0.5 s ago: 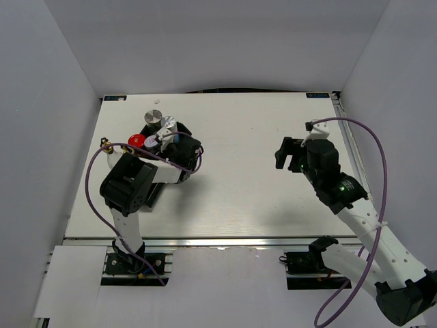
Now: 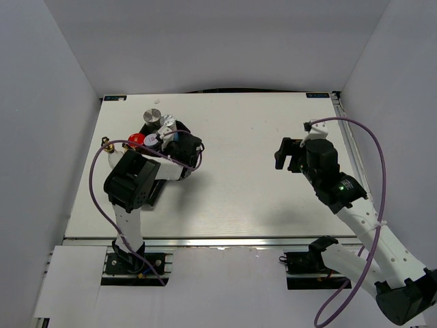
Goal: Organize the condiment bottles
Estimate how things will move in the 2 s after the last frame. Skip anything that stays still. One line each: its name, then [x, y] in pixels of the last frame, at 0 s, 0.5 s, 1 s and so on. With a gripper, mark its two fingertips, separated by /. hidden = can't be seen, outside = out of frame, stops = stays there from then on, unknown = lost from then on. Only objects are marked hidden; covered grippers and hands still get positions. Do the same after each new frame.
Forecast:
robot's left gripper: [146, 155]/[157, 144] [145, 155]/[157, 142] [145, 154]/[157, 141] [149, 140]/[164, 125] [187, 131]/[209, 132]

